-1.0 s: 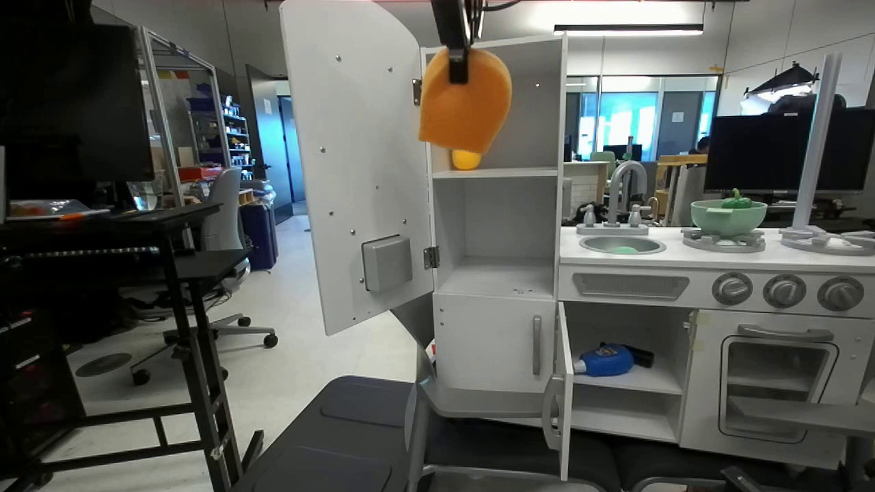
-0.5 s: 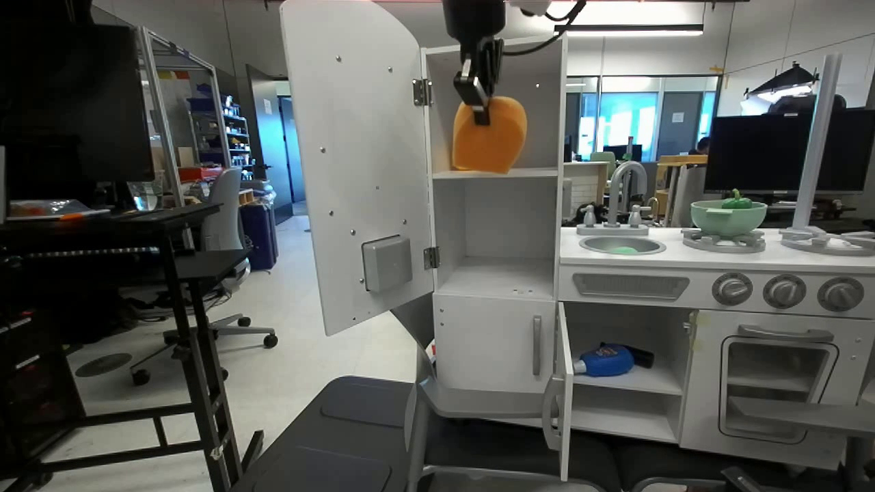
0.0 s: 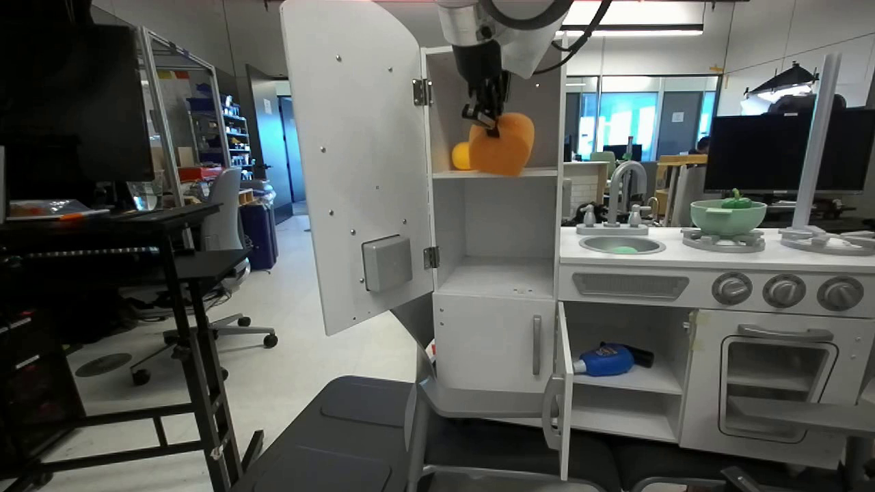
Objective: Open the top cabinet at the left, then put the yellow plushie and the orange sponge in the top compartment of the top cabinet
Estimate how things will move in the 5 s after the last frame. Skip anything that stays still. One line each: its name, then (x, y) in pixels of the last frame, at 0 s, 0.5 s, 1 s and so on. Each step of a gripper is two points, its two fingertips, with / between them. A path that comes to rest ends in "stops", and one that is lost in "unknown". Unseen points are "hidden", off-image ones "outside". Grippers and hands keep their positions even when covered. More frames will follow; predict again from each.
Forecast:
gripper: (497, 130)/(495, 134) (490, 133)/(487, 136) (483, 131)/(481, 135) (484, 145)/(481, 149) (486, 150)/(480, 159) (490, 139)/(471, 167) (461, 138)/(433, 169) (462, 107)/(434, 127) (511, 67)/(493, 55) outside outside

